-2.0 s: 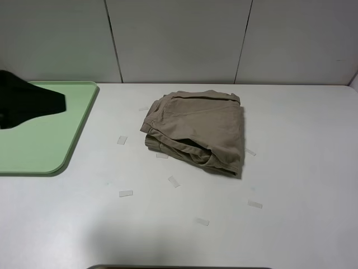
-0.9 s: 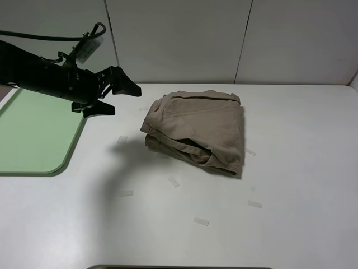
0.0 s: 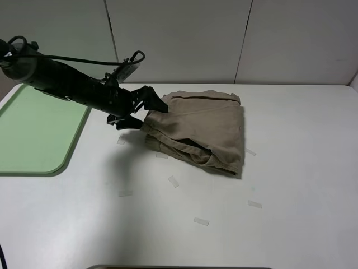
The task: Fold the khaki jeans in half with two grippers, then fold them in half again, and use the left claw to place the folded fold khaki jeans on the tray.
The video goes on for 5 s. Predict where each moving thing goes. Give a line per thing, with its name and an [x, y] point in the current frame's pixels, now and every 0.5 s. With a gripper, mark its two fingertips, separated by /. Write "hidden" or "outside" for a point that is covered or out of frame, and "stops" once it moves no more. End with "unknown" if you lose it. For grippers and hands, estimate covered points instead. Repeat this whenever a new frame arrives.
folded khaki jeans: [196, 131] [196, 131] [196, 131] [206, 131] [214, 130] [202, 127] [168, 122] [125, 120] [89, 120] [67, 117] [46, 114]
left black gripper: [168, 109]/[144, 126] [175, 118]/[152, 131] [181, 118]/[158, 130] [183, 124]/[171, 131] [183, 128]/[179, 131] [171, 120]/[167, 123] [137, 110]/[134, 114] [95, 108]/[92, 111] [59, 109]/[56, 112] [32, 108]/[29, 111] [6, 107]/[3, 110]

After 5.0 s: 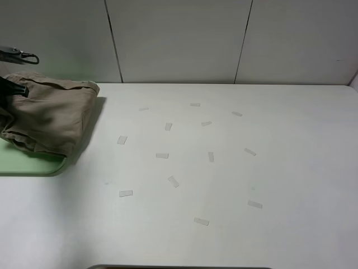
folded khaki jeans: [46, 114] [44, 115] [41, 115] [40, 115] stops

